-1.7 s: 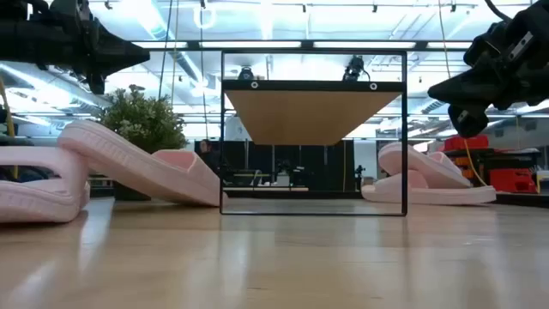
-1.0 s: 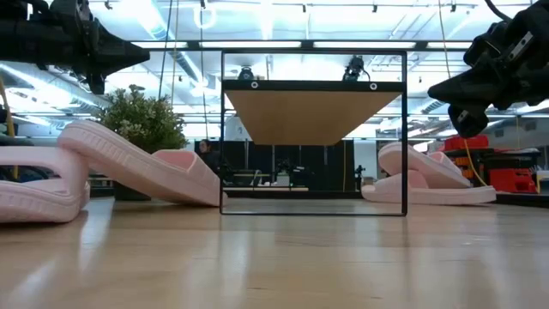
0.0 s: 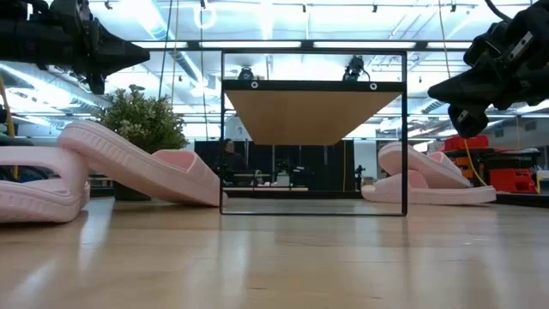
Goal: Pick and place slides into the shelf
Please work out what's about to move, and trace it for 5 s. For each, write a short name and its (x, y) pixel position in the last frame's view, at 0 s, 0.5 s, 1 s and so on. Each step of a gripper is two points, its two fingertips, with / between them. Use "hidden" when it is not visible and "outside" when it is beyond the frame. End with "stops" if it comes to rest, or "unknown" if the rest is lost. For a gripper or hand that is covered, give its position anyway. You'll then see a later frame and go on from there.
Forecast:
robot's left gripper: (149, 56)/(148, 53) (149, 56)/(149, 54) (149, 55)/(149, 54) (149, 58)/(149, 55) (149, 58)/(149, 56) (148, 48)/(148, 42) (136, 39)/(132, 24) (88, 67)/(99, 43) (65, 87)/(83, 60) (50, 140)/(88, 102) (66, 168)/(108, 131)
robot's right gripper: (430, 93)/(428, 95) (430, 93)/(428, 95) (430, 93)/(428, 95) (430, 93)/(428, 95) (425, 62)/(424, 65) (415, 27)/(414, 34) (391, 14)/(392, 24) (379, 14)/(383, 28) stops

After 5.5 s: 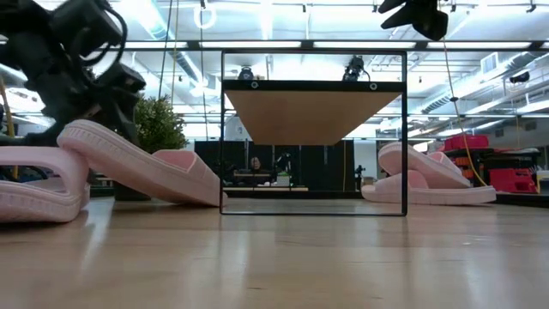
pink slide sandal: (143, 164) (143, 164) (146, 164) (148, 158) (161, 113) (181, 46) (207, 23) (233, 24) (243, 25) (243, 22) (245, 18)
robot's left gripper: (96, 183)/(138, 150) (126, 192)/(166, 156) (137, 201)/(174, 166) (156, 177)/(166, 167) (141, 134)/(151, 125) (174, 49)/(179, 40) (208, 25)/(212, 17) (229, 38)/(232, 30) (232, 32)/(233, 24) (233, 33)/(234, 25) (236, 24)/(237, 16)
robot's right gripper: (379, 14)/(382, 29) (374, 23)/(378, 37) (374, 23)/(377, 37) (374, 23)/(377, 37) (375, 23)/(378, 37) (375, 23)/(378, 38) (355, 3)/(358, 17) outside (305, 6)/outside (285, 6)/outside (271, 13)/outside

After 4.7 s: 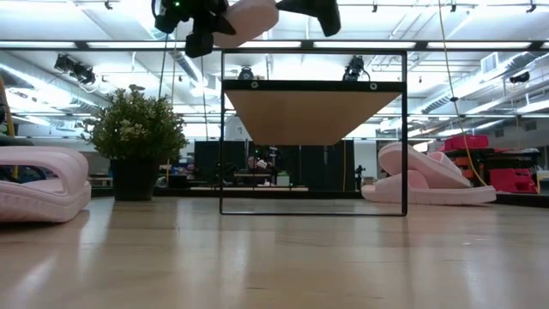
pink slide sandal: (244, 21) (245, 16) (244, 15) (244, 15) (243, 17) (241, 18) (243, 17) (252, 18) (262, 19) (277, 25) (295, 43)
robot's left gripper: (234, 31)/(235, 23) (237, 23)/(238, 15) (236, 27)/(238, 19) (234, 21)/(236, 13) (234, 25)/(236, 17) (234, 24)/(235, 16) (234, 25)/(236, 17) (244, 35)/(246, 28) (247, 35)/(251, 18) (269, 19)/outside outside
robot's right gripper: (277, 8)/outside (271, 12)/outside outside/(322, 6) outside/(299, 16) (272, 1)/(275, 25) (265, 11)/(268, 34) (264, 18)/(267, 40) (266, 21)/(267, 32) (271, 17)/(271, 24) (303, 23)/(304, 30) (329, 43)/(330, 49)

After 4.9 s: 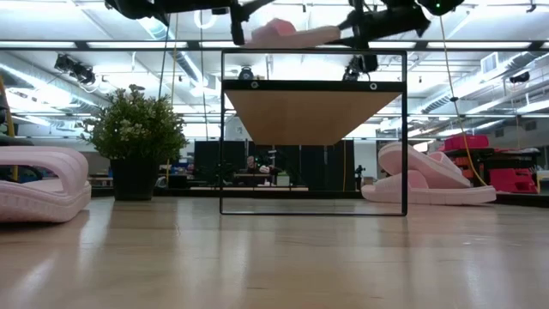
pink slide sandal: (292, 36) (307, 69) (297, 87) (288, 105) (280, 120) stops
robot's left gripper: outside outside outside outside outside outside outside outside (280, 26)/(281, 3) (277, 33)/(281, 8) (262, 25)/outside
robot's right gripper: (324, 36)/(325, 42) (336, 63)/(338, 69) (324, 88)/(326, 93) (317, 101)/(319, 106) (316, 104)/(319, 111) (315, 107)/(323, 120) (317, 115)/(326, 127) (316, 99)/(323, 111) (343, 45)/(349, 61) (371, 8)/(376, 26) (402, 47)/(411, 57)

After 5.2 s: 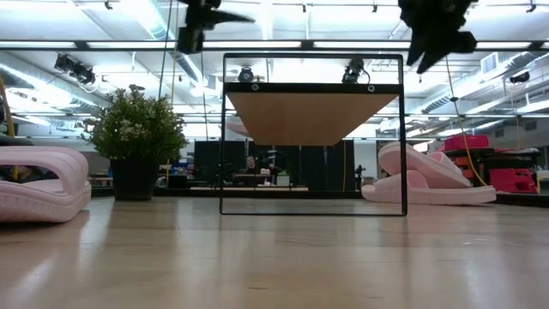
pink slide sandal: (424, 167) (424, 167) (424, 167) (424, 167) (424, 167) (424, 167) (424, 167) (424, 167) (423, 167) (421, 148) (419, 124)
robot's left gripper: (254, 21)/outside (227, 32)/(239, 5) (226, 34)/(239, 9) (227, 35)/(239, 10) (225, 28)/outside (223, 36)/(231, 10) (226, 42)/(235, 18) stops
robot's right gripper: (410, 66)/(419, 75) (423, 89)/(433, 98) (410, 98)/(416, 104) (415, 120)/(416, 121) (400, 121)/(399, 118) (408, 142)/(404, 132) (403, 147)/(401, 138) (400, 161)/(397, 151) (403, 169)/(402, 159) (406, 155)/(407, 153) (408, 112)/(409, 111)

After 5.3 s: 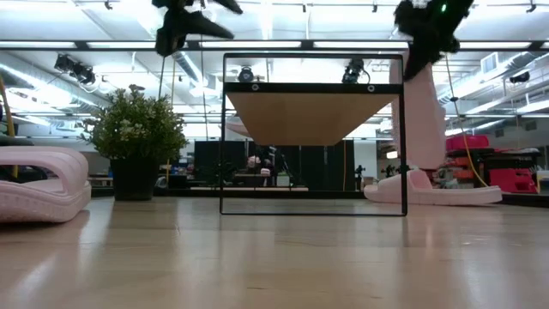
pink slide sandal: (418, 110) (355, 33) hidden hidden hidden hidden hidden hidden hidden (276, 23) (269, 39)
robot's left gripper: (232, 37)/(241, 14) outside outside outside outside outside outside outside outside (234, 16)/(233, 16) (231, 30)/(231, 31)
robot's right gripper: (405, 80)/(407, 80) outside outside outside outside outside outside outside outside outside outside

